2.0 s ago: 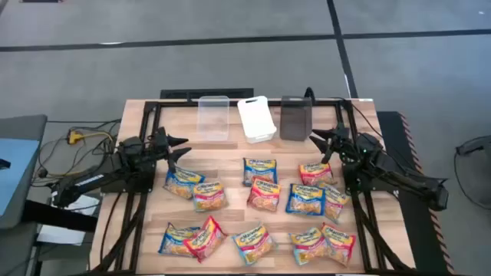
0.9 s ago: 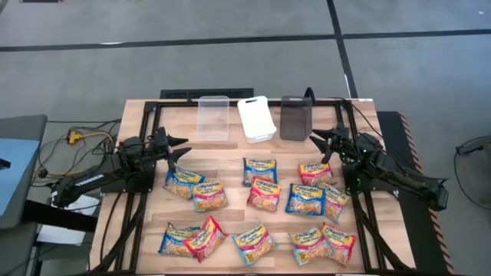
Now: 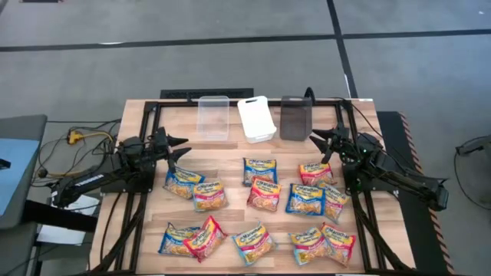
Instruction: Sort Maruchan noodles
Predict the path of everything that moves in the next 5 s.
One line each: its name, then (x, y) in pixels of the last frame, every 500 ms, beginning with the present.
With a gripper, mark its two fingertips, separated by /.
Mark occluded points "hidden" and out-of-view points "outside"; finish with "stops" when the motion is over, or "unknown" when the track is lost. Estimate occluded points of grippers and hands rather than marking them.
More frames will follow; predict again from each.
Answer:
robot's left gripper: (189, 141)/(191, 148) (189, 141)/(191, 148) (189, 141)/(191, 148) (189, 141)/(191, 148) (188, 139)/(191, 146) (186, 136)/(185, 143) (172, 130)/(169, 138) (173, 135)/(172, 142) (181, 159)/(182, 166) (189, 185)/(191, 193) (192, 202)/(196, 211)

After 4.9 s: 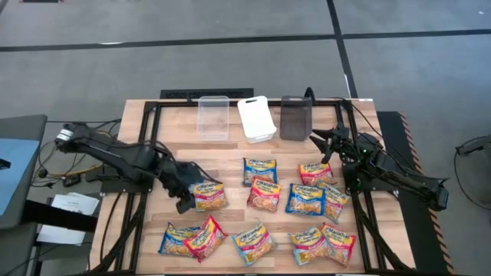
red Maruchan noodle packet: (205, 238) (205, 238) (205, 238) (205, 238) (205, 238) (206, 240) (207, 242) (210, 243) (213, 240) (216, 227) (216, 199)
robot's left gripper: (192, 198)/(195, 207) (197, 215)/(200, 224) (200, 222)/(204, 231) (202, 231)/(206, 240) (202, 232)/(207, 241) (203, 229)/(207, 238) (205, 235)/(209, 244) (210, 237)/(211, 240) (214, 237)/(214, 237) (219, 223)/(219, 223) (220, 197)/(220, 197)

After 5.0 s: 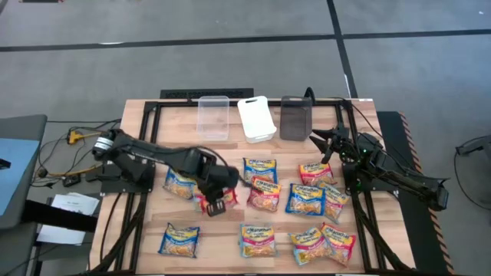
red Maruchan noodle packet: (216, 199) (216, 154) (209, 109) (209, 100) (210, 102) (212, 106) (216, 106) stops
robot's left gripper: (220, 197)/(220, 197) (217, 151)/(217, 151) (211, 104)/(211, 104) (210, 95)/(210, 95) (212, 97)/(212, 97) (213, 100)/(213, 100) (218, 100)/(218, 101) (217, 97)/(220, 101) (215, 85)/(218, 89) (222, 106)/(225, 110) (223, 130)/(225, 135)

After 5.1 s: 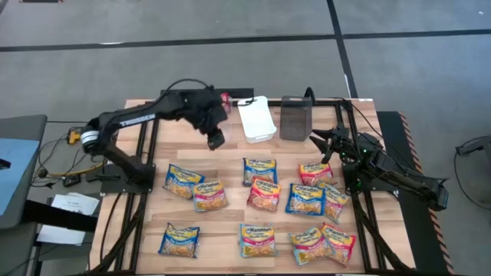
robot's left gripper: (222, 135)/(224, 139) (213, 139)/(216, 144) (199, 134)/(201, 140) (194, 133)/(195, 139) stops
robot's right gripper: (309, 137)/(312, 131) (316, 132)/(317, 124) (348, 123)/(349, 114) (342, 115)/(344, 106) (315, 122)/(319, 113) (305, 148)/(308, 143) (301, 171)/(304, 165) (305, 188)/(310, 181) (307, 192)/(312, 185) (310, 198)/(314, 191) (311, 195)/(311, 195)

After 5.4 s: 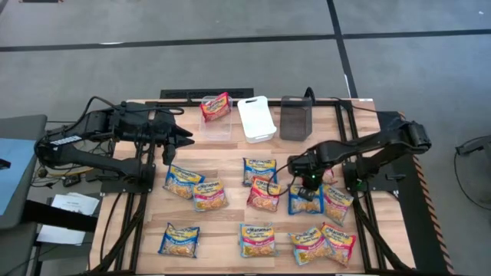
dark blue Maruchan noodle packet: (306, 199) (299, 181) (295, 153) (298, 117) (298, 108) (297, 101) (297, 102) (297, 102) (297, 102) (296, 106) (296, 107)
robot's right gripper: (308, 191)/(308, 191) (301, 174)/(301, 174) (297, 147)/(297, 146) (303, 109)/(303, 109) (305, 92)/(305, 91) (299, 96)/(299, 95) (300, 96)/(300, 95) (300, 95)/(301, 94) (298, 95)/(299, 94) (297, 96)/(301, 93) (298, 101)/(303, 97)

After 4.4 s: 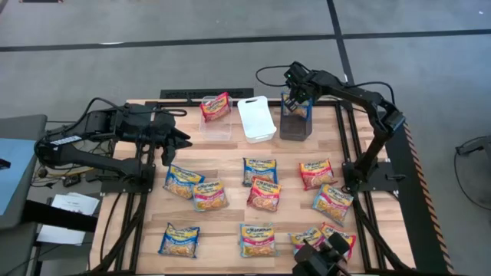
robot's left gripper: (190, 137)/(192, 143) (190, 136)/(192, 142) (190, 129)/(192, 136) (187, 122)/(189, 128) (185, 124)/(187, 130) (184, 124)/(187, 130) (184, 125)/(186, 131) (184, 125)/(186, 131) (182, 127)/(184, 133) stops
robot's right gripper: (297, 96)/(300, 93) (299, 98)/(303, 94) (294, 115)/(298, 111) (302, 129)/(305, 124) (317, 158)/(321, 153) (321, 182)/(324, 177) (320, 204)/(322, 198) (324, 220)/(325, 214) (318, 230)/(319, 222) (318, 240)/(316, 228) (310, 237)/(308, 225)

